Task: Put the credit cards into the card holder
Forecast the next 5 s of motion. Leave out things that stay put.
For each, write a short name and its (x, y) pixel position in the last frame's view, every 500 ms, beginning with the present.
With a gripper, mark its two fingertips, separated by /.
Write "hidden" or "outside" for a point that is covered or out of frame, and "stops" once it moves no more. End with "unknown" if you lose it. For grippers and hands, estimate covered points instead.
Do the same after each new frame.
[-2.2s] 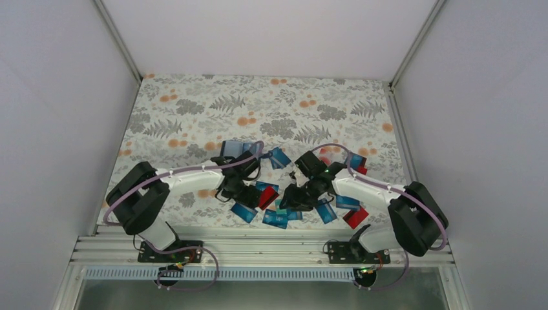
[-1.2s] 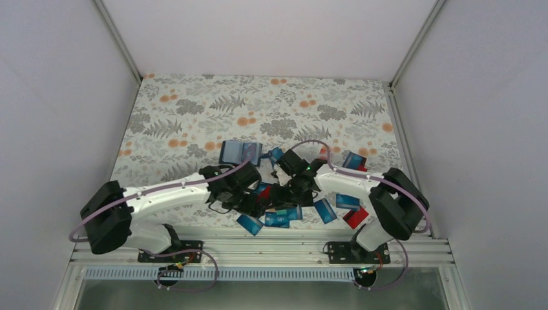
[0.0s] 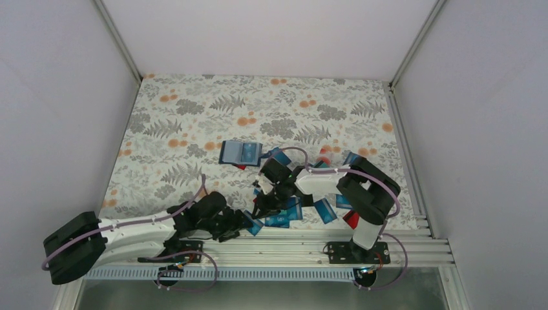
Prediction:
blue credit card: (252, 224) (251, 224) (251, 223) (249, 219) (248, 180) (248, 139) (250, 118) (251, 114) (251, 111) (249, 117) (246, 129)
robot's left gripper: (239, 234)/(252, 226) (246, 233)/(255, 224) (248, 227)/(255, 220) (248, 221)/(249, 221) (250, 196)/(250, 196) (244, 139)/(244, 139) (249, 116)/(249, 116) (250, 114)/(250, 114) (249, 113)/(249, 113) (242, 120)/(247, 116) (218, 128)/(230, 123)
robot's right gripper: (253, 218)/(258, 217) (256, 222)/(261, 221) (255, 227)/(259, 227) (253, 230)/(258, 229) (257, 206)/(265, 208) (259, 133)/(262, 138) (257, 113)/(259, 120) (256, 111)/(256, 114) (252, 114)/(253, 115) (250, 118)/(251, 119) (249, 131)/(249, 131)

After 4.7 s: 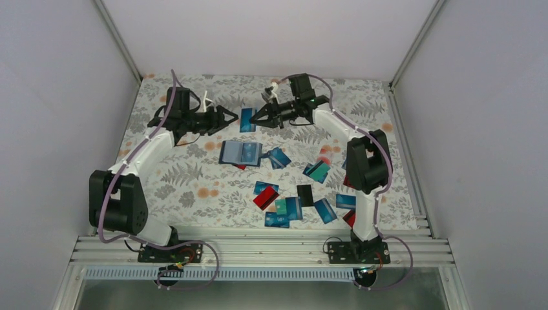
blue credit card: (248, 120) (244, 137) (247, 151) (246, 153) (244, 154) (243, 154) stops
robot's left gripper: (229, 124)/(238, 118) (214, 136)/(224, 133) (213, 147)/(220, 145) (214, 150)/(221, 148) (216, 148)/(222, 147) (218, 147)/(222, 146) stops
robot's right gripper: (250, 122)/(250, 123) (246, 138)/(247, 139) (248, 152)/(248, 153) (249, 160)/(250, 161) (246, 159)/(247, 160) (243, 156)/(244, 156) (243, 155)/(244, 156) stops

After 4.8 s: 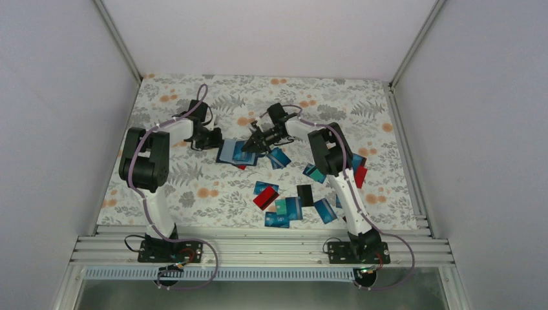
blue credit card: (241, 151) (241, 150) (240, 140) (239, 130) (241, 129) (231, 133) (228, 139) (236, 144) (238, 149) (238, 149) (231, 145)
robot's left gripper: (220, 146)/(224, 145) (219, 146)/(224, 145) (203, 141)/(217, 138) (227, 135)/(236, 133) (237, 132)/(238, 131) (232, 132)/(232, 132) (221, 143)/(221, 143) (234, 146)/(234, 146) (237, 150)/(237, 150) (237, 150)/(238, 150) (231, 139)/(231, 139)
robot's right gripper: (242, 151)/(243, 152) (244, 150)/(245, 150) (243, 141)/(243, 142) (242, 129)/(243, 129) (244, 130)/(244, 131) (246, 129)/(251, 133) (250, 141)/(259, 147) (247, 150)/(256, 155) (246, 150)/(256, 156) (246, 150)/(256, 155) (235, 146)/(245, 150)

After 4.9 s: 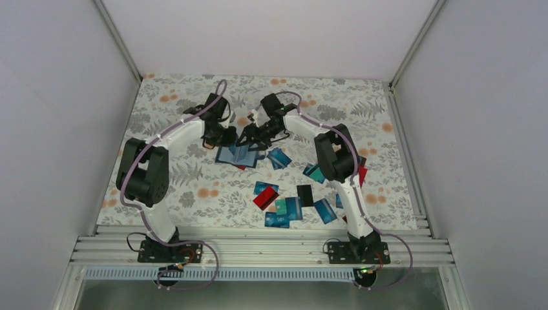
blue credit card: (234, 146) (213, 139) (227, 143) (232, 144) (234, 146) (236, 151) (236, 153) (235, 153) (238, 154) (241, 154) (244, 154)
robot's left gripper: (232, 143)/(232, 143) (212, 136)/(212, 136) (224, 144)/(225, 144) (232, 147)/(233, 147) (232, 148)/(232, 148) (234, 151)/(234, 151) (233, 155)/(233, 155) (234, 154)/(234, 154) (235, 154)/(235, 154) (240, 156)/(240, 156) (243, 156)/(243, 156)
robot's right gripper: (237, 146)/(246, 150) (224, 149)/(233, 154) (234, 144)/(244, 150) (247, 148)/(256, 153) (250, 156)/(256, 159) (252, 158)/(256, 160) (252, 159)/(256, 161) (253, 160)/(256, 161) (253, 160)/(257, 162) (258, 156)/(263, 159) (266, 156)/(269, 157)

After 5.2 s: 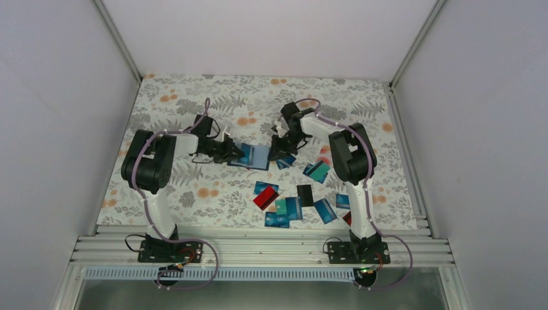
robot's left gripper: (244, 156)/(244, 156) (249, 156)/(249, 155) (250, 158)/(251, 158) (255, 159)/(255, 159) (256, 160)/(258, 158) (252, 160)/(258, 157) (248, 157)/(257, 154) (252, 156)/(262, 153) (250, 150)/(253, 149) (248, 156)/(248, 156) (249, 159)/(249, 159)
robot's right gripper: (270, 158)/(272, 159) (271, 161)/(272, 161) (271, 161)/(272, 161) (271, 161)/(272, 161) (271, 161)/(272, 161) (269, 161)/(271, 161) (268, 161)/(269, 161) (267, 159)/(268, 160) (262, 152)/(265, 153) stops

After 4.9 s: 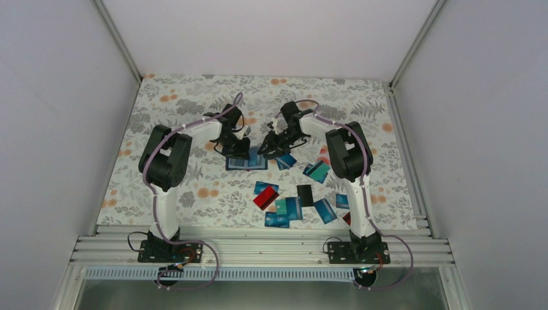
blue credit card: (254, 157) (250, 157) (245, 157) (240, 158) stops
robot's left gripper: (249, 159)/(249, 159) (249, 158)/(249, 158) (232, 142)/(232, 142) (217, 159)/(218, 159) (219, 166)/(221, 166) (239, 158)/(242, 158) (242, 158)/(246, 158) stops
robot's right gripper: (259, 154)/(264, 156) (253, 153)/(259, 156) (245, 150)/(250, 152) (228, 155)/(234, 158) (240, 147)/(249, 150) (257, 154)/(268, 157) (260, 157)/(270, 160) (259, 152)/(268, 154) (258, 152)/(267, 154) (263, 153)/(264, 153) (263, 153)/(264, 153)

